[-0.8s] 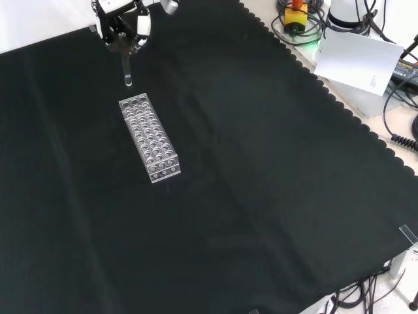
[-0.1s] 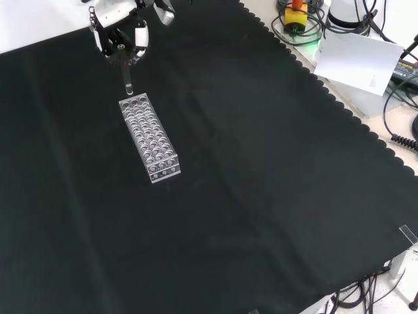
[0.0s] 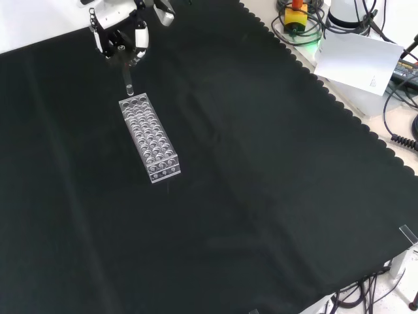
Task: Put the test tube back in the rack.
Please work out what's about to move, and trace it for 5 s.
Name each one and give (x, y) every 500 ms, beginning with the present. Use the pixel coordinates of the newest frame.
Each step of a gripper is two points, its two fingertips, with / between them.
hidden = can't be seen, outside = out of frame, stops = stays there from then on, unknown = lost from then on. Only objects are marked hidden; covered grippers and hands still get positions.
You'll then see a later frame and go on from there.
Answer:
clear test tube: (126, 72) (128, 75) (131, 79) (132, 83) (132, 86) (132, 89) (133, 91) (135, 96) (137, 100) (138, 103) (139, 103)
black and white robot gripper: (119, 62)/(129, 61) (121, 66)/(131, 65) (123, 70)/(134, 68) (125, 74)/(135, 72) (124, 78)/(134, 76) (124, 80)/(134, 78) (125, 83)/(135, 81) (127, 88)/(138, 86) (130, 94)/(140, 92) (133, 97)/(142, 95) (134, 100)/(144, 97)

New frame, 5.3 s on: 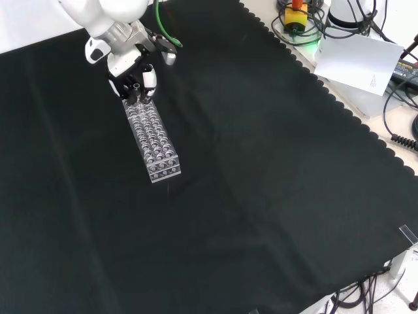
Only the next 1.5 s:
black and white robot gripper: (135, 101)/(144, 98) (126, 103)/(146, 99) (115, 96)/(143, 91) (108, 86)/(138, 82)

